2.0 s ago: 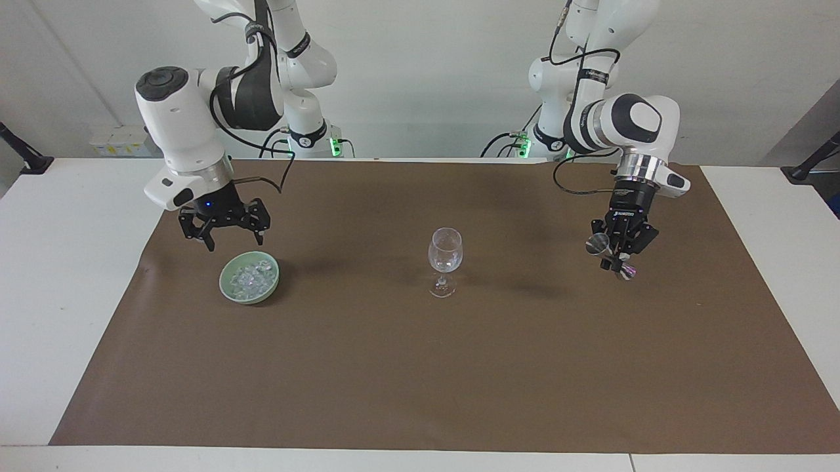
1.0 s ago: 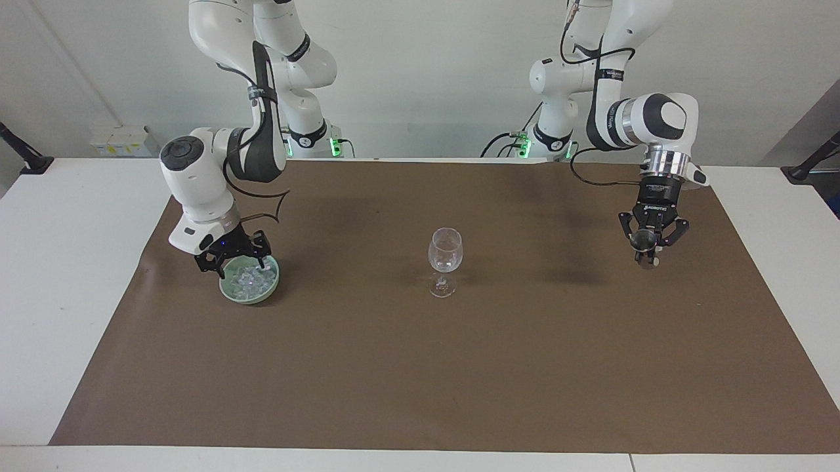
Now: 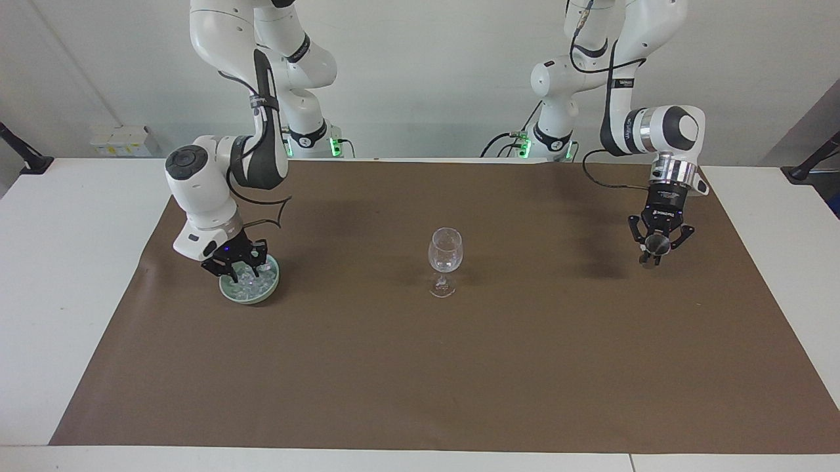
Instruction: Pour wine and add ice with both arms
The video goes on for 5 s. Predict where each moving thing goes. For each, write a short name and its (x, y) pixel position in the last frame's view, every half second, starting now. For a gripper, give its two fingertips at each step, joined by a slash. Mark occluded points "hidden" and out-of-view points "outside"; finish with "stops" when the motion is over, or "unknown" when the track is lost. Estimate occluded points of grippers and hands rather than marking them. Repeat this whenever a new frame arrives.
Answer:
metal jigger: (655, 252) (658, 262) (660, 270) (661, 276) (661, 280) (660, 283) stops
clear ice cube: (245, 277) (245, 277) (244, 275) (248, 264) (287, 248) (344, 238) (389, 236) (422, 234) (444, 234) (446, 238) (447, 257)
robot's left gripper: (657, 265)/(647, 263) (659, 274)/(650, 272) (665, 282)/(655, 279) (666, 290)/(656, 287) (666, 293)/(656, 290) (664, 296)/(655, 293) stops
robot's right gripper: (236, 280)/(256, 274) (242, 279)/(252, 276) (238, 278)/(249, 275) (241, 265)/(252, 263) (282, 246)/(293, 246) (342, 236)/(353, 236) (386, 234)/(397, 234) (424, 237)/(436, 236) (442, 231)/(453, 231) (443, 238)/(453, 237) (441, 237)/(457, 236)

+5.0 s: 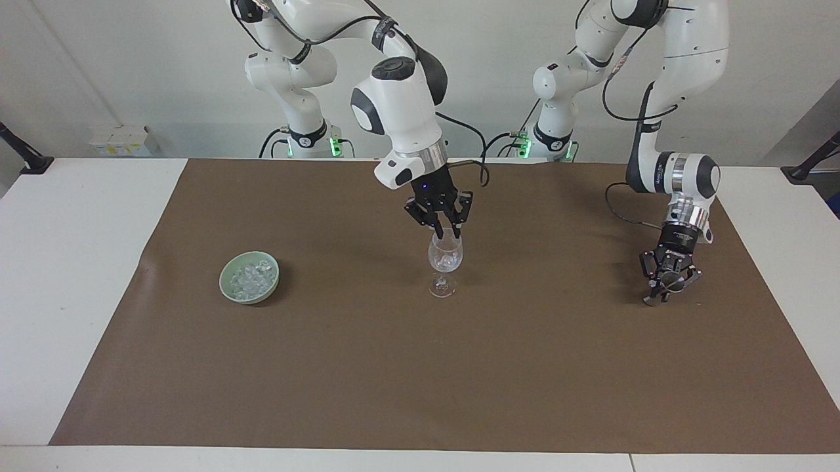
robot's left gripper: (664, 302)/(655, 298) (666, 303)/(657, 300) (663, 305)/(654, 301) (662, 305)/(653, 301) (665, 306)/(651, 300) (669, 306)/(647, 298) (673, 307)/(645, 296) (678, 306)/(645, 294) (684, 304)/(650, 292) (691, 301)/(655, 290) (693, 298)/(656, 287)
robot's right gripper: (441, 237)/(457, 236) (428, 234)/(467, 231) (378, 255)/(419, 257) (330, 262)/(372, 267) (280, 245)/(325, 252) (242, 216)/(287, 225) (229, 195)/(275, 204) (199, 176)/(245, 183) (185, 164)/(231, 171) stops

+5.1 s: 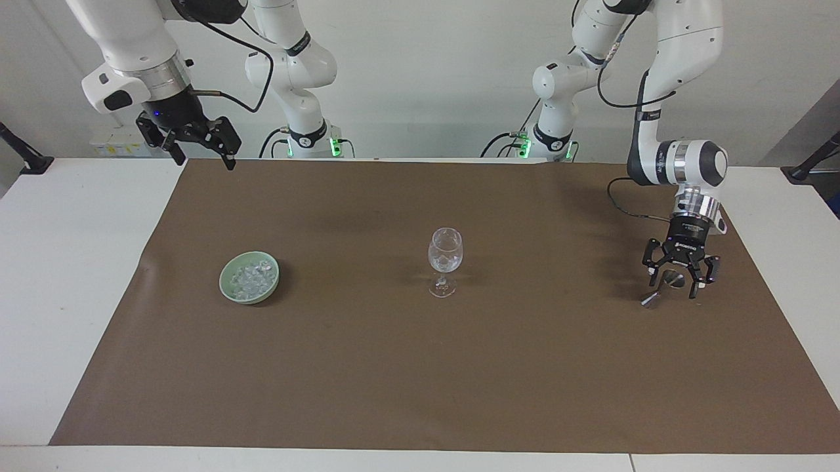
robot's left gripper: (692, 298)/(655, 286) (694, 291)/(655, 280) (702, 285)/(658, 270) (691, 278)/(656, 260) (684, 258)/(668, 237) (655, 245)/(668, 228) (641, 222)/(676, 213) (635, 202)/(676, 195) (635, 188)/(679, 183) stops

